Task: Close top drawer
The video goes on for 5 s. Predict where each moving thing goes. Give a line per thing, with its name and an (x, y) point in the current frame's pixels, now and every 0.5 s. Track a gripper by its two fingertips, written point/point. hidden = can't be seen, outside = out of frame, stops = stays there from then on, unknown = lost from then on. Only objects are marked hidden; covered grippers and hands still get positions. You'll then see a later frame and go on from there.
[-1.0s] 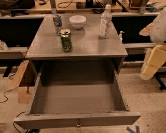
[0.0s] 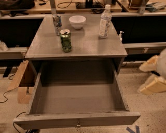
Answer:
gray top drawer: (78, 94) (78, 94) (78, 94) (78, 94) (78, 94) (78, 93) (78, 92) (78, 89) (78, 84) (78, 80) (78, 76)
robot gripper with yellow fingers: (140, 68)/(139, 91) (137, 104)/(137, 109) (133, 128)/(133, 132) (131, 130)/(132, 132) (125, 132)/(125, 132) (116, 132)/(117, 132) (105, 128)/(106, 131) (97, 125)/(97, 129) (95, 121)/(95, 126) (94, 109)/(94, 112) (94, 104)/(94, 106)

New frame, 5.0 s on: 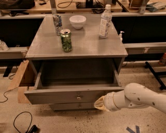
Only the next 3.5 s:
gray top drawer: (78, 76) (78, 74) (78, 72) (78, 70) (78, 67) (78, 63) stops
robot gripper with yellow fingers: (94, 104)/(94, 106) (95, 100)/(95, 103) (95, 96)/(95, 99) (96, 93)/(96, 95) (97, 89)/(97, 91) (98, 85)/(98, 88) (105, 85)/(106, 88) (116, 85)/(117, 91)

